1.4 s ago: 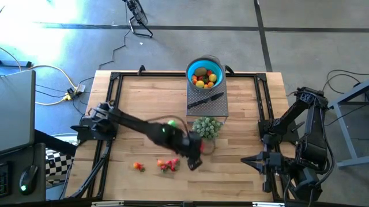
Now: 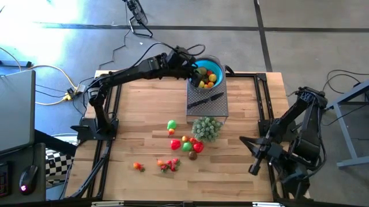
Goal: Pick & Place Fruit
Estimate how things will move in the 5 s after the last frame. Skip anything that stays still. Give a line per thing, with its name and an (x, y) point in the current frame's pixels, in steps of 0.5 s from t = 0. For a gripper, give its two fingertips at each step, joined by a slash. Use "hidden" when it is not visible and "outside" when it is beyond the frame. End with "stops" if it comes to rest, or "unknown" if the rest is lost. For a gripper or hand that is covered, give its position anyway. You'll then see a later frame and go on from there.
robot's left gripper: (197, 71)/(203, 76) (197, 73)/(203, 78) (194, 71)/(199, 75) (195, 69)/(201, 75) (198, 72)/(201, 76) (197, 83)/(197, 84) (197, 105)/(197, 105) (197, 121)/(197, 121) (179, 125)/(179, 125) (174, 128)/(174, 128) (174, 129)/(174, 129)
robot's right gripper: (241, 136)/(241, 136) (234, 125)/(234, 125) (229, 122)/(229, 122) (229, 122)/(229, 122) (230, 122)/(230, 122) (229, 119)/(229, 119) (225, 121)/(225, 121) (224, 121)/(224, 120) (221, 113)/(221, 113) (213, 115)/(214, 115) (209, 123)/(209, 123)

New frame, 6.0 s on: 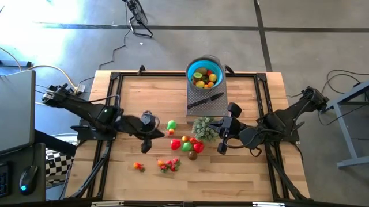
robot's left gripper: (165, 135)/(165, 135) (144, 150)/(144, 150) (128, 164)/(128, 164) (129, 162)/(129, 162) (131, 156)/(133, 165) (134, 154)/(137, 165) (136, 153)/(138, 165) (136, 156)/(137, 168) (140, 162)/(140, 174) (136, 160)/(136, 171) (136, 161)/(136, 172)
robot's right gripper: (207, 124)/(207, 124) (205, 117)/(205, 117) (203, 113)/(203, 113) stops

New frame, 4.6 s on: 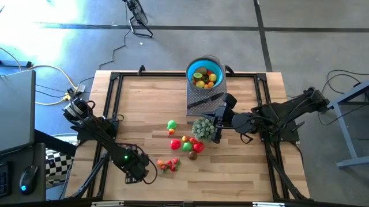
small red-orange pear: hidden hidden hidden hidden hidden hidden hidden (138, 156) (149, 139) (153, 104) (159, 88)
robot's left gripper: (135, 160)/(135, 172) (136, 160)/(136, 172) (136, 161)/(136, 171) (136, 161)/(137, 167) (137, 161)/(137, 167) (137, 161)/(137, 166) (137, 162)/(138, 167) (137, 156)/(137, 161) (152, 141)/(153, 145) (158, 106)/(158, 107) (162, 87)/(160, 86)

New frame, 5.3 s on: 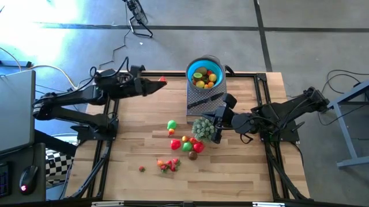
small red-orange pear: (163, 81) (170, 88) (177, 86) (185, 78) (196, 74) (195, 72) (194, 75) hidden hidden hidden hidden
robot's left gripper: (167, 83)/(167, 83) (176, 92)/(176, 94) (181, 88)/(181, 91) (185, 79)/(186, 81) (198, 73)/(200, 75) (195, 71)/(198, 74) (194, 74)/(197, 77) (193, 74)/(197, 78) (193, 73)/(198, 78) (196, 78)/(198, 79) (196, 81)/(196, 82)
robot's right gripper: (203, 115)/(203, 114) (203, 117)/(203, 117) (204, 112)/(204, 112) (209, 103)/(209, 103) (214, 96)/(214, 96) (217, 90)/(217, 90) stops

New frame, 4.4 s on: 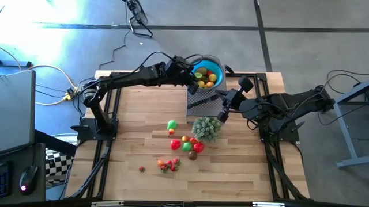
robot's left gripper: (196, 77)/(198, 79) (196, 81)/(197, 81) (196, 88)/(196, 88) (197, 105)/(197, 105) (180, 105)/(180, 105) (167, 125)/(166, 125) (155, 148)/(155, 148) (155, 150)/(155, 150) (159, 146)/(157, 152) (162, 138)/(160, 151) (161, 139)/(158, 152)
robot's right gripper: (216, 91)/(216, 91) (216, 92)/(216, 91) (216, 91)/(216, 91) (216, 91)/(216, 91) (216, 91)/(216, 91) (214, 92)/(214, 92) (211, 99)/(211, 99) (209, 106)/(209, 106) stops

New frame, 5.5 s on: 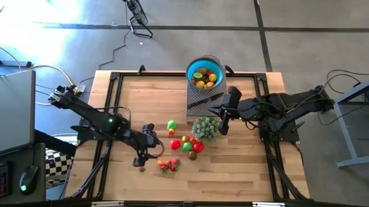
robot's left gripper: (160, 144)/(157, 157) (162, 148)/(157, 160) (161, 158)/(155, 169) (164, 157)/(158, 168) (163, 157)/(157, 168) (163, 158)/(158, 169) (163, 159)/(158, 170) (162, 161)/(158, 168) (161, 162)/(159, 168) (161, 163)/(158, 168) (156, 157)/(154, 163)

